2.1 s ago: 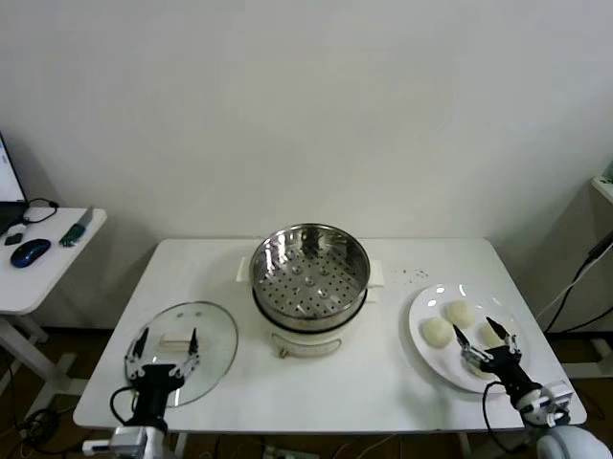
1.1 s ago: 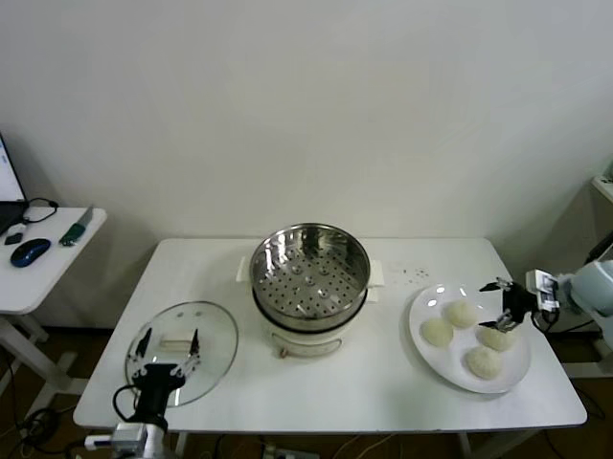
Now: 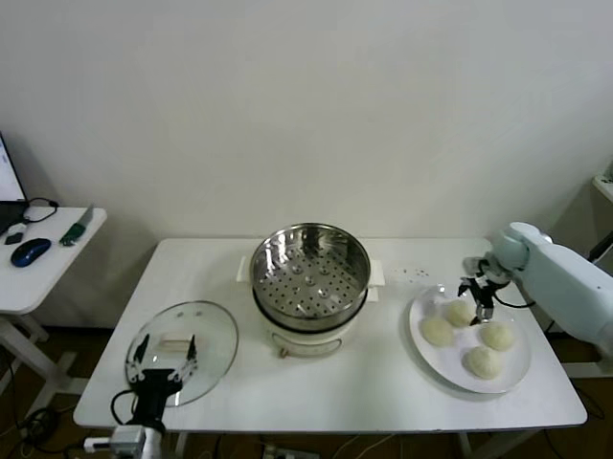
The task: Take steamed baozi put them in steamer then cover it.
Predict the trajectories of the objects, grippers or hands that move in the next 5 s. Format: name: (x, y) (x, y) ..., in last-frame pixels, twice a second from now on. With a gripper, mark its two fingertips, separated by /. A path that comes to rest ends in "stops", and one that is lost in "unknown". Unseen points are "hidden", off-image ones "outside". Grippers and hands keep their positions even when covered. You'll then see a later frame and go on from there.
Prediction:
white baozi: (461, 314) (460, 312) (455, 303) (426, 264) (368, 230) (319, 236) (313, 251) (311, 256) stops
robot's left gripper: (147, 333)/(192, 333) (148, 335)/(192, 335) (145, 337)/(190, 337) (147, 338)/(192, 337) (142, 343)/(187, 341) (135, 341)/(181, 338) (137, 341)/(182, 338) stops
robot's right gripper: (461, 297)/(472, 327) (458, 301)/(469, 329) (456, 297)/(467, 321) (418, 248)/(435, 270) (345, 221)/(372, 235) (305, 238)/(334, 241) (302, 253)/(330, 254) (299, 254)/(331, 254) (310, 238)/(344, 242) (372, 227)/(398, 251) (437, 276)/(453, 307)

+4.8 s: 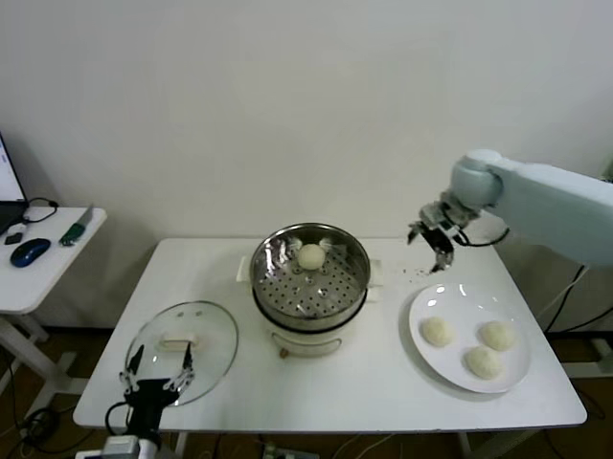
white baozi: (437, 332) (437, 332) (437, 332) (437, 332) (436, 326) (412, 272) (349, 237) (304, 254) (285, 279) stops
robot's left gripper: (141, 344)/(186, 341) (136, 342)/(182, 340) (136, 346)/(183, 344) (139, 346)/(185, 345) (138, 347)/(185, 346) (145, 344)/(191, 344) (159, 339)/(204, 340) (164, 341)/(209, 343) (166, 341)/(211, 343) (166, 341)/(211, 343) (158, 344)/(203, 346)
robot's right gripper: (420, 252)/(439, 282) (443, 301)/(456, 333) (438, 319)/(449, 351) (436, 317)/(446, 348) (437, 317)/(444, 343) (412, 259)/(417, 284) (348, 223)/(351, 248) (296, 243)/(299, 269) (287, 268)/(291, 295) (294, 259)/(300, 289) (355, 235)/(365, 265)

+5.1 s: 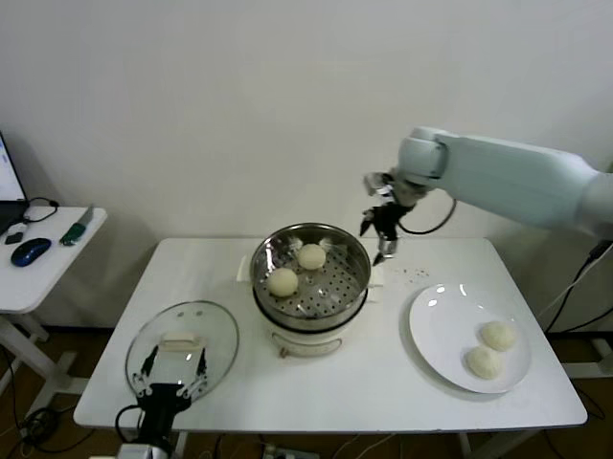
white baozi: (484, 361) (484, 361) (484, 361) (484, 361) (481, 355) (458, 316) (401, 261) (348, 258) (326, 287) (318, 300) (319, 301)
robot's left gripper: (156, 345)/(202, 346) (153, 346)/(199, 348) (154, 348)/(200, 350) (152, 351)/(198, 353) (154, 353)/(200, 354) (158, 353)/(203, 354) (157, 355)/(203, 356) (152, 357)/(199, 357) (152, 361)/(198, 361) (152, 363)/(198, 364) (152, 366)/(198, 367)
robot's right gripper: (372, 238)/(384, 268) (453, 290)/(468, 323) (480, 333)/(499, 367) (482, 347)/(501, 381) (477, 349)/(493, 377) (455, 304)/(475, 328) (388, 246)/(417, 260) (322, 258)/(353, 261) (305, 292)/(336, 291) (302, 299)/(339, 298) (314, 263)/(351, 271)

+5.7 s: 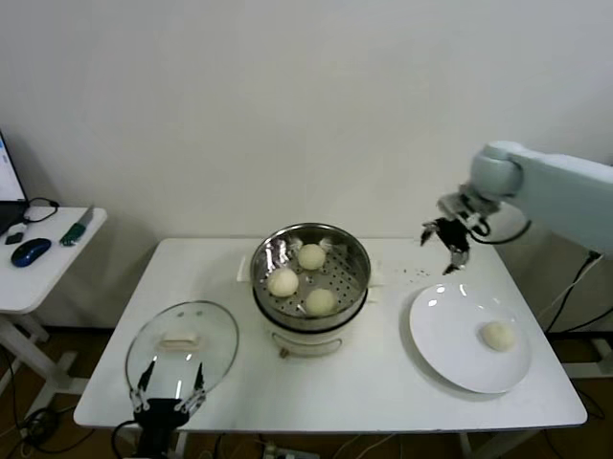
white baozi: (497, 336) (497, 336) (497, 336) (492, 329) (469, 298) (446, 266) (383, 240) (346, 251) (339, 266) (338, 274) (338, 274)
robot's left gripper: (153, 359)/(199, 361) (157, 360)/(202, 362) (157, 363)/(202, 365) (157, 363)/(202, 366) (156, 364)/(202, 366) (167, 360)/(212, 364) (174, 355)/(220, 361) (175, 354)/(221, 360) (174, 353)/(220, 359) (173, 352)/(219, 358) (169, 345)/(215, 350)
robot's right gripper: (429, 248)/(449, 279) (485, 299)/(505, 331) (501, 317)/(520, 349) (494, 320)/(512, 352) (493, 320)/(507, 346) (452, 264)/(460, 289) (383, 223)/(387, 248) (343, 240)/(348, 265) (341, 259)/(347, 284) (339, 250)/(345, 280) (352, 221)/(354, 253)

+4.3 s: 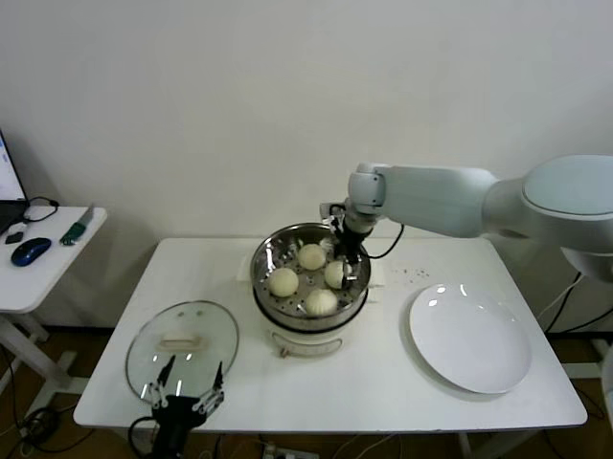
glass lid with white handle: (182, 354) (182, 354) (182, 354) (182, 354) (182, 354) (182, 354) (182, 354) (182, 351) (180, 347) (166, 339) (153, 324)
robot's left gripper: (174, 354)/(219, 360) (173, 349)/(218, 355) (164, 338)/(210, 344) (163, 326)/(207, 338) (163, 320)/(194, 343) (168, 324)/(178, 350) (169, 312)/(174, 337) (171, 307)/(177, 331) (173, 302)/(179, 319) (172, 307)/(173, 311) (144, 291)/(145, 293)
robot's right gripper: (340, 257)/(346, 286) (345, 235)/(351, 265) (366, 210)/(359, 242) (395, 212)/(374, 237) (429, 226)/(400, 241) (467, 257)/(435, 267) (476, 281)/(443, 289) (476, 290)/(443, 296) (477, 298)/(443, 305) stops

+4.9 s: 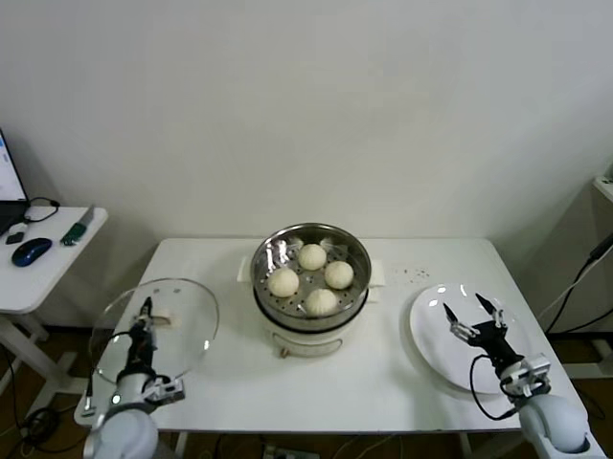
glass lid with white handle: (154, 332) (150, 292) (216, 272) (275, 260) (302, 268) (308, 270) stops
robot's left gripper: (151, 297)/(152, 299) (138, 256)/(140, 258) (203, 233)/(204, 236) (264, 221)/(265, 224) (294, 228)/(295, 230) (305, 232)/(306, 235) (309, 233)/(309, 235) (308, 232)/(308, 235) (308, 234)/(308, 237) (305, 230)/(307, 246) (287, 228)/(297, 257)
robot's right gripper: (477, 296)/(444, 304) (472, 292)/(439, 301) (463, 290)/(431, 301) (469, 294)/(436, 305) (479, 300)/(446, 310) stops

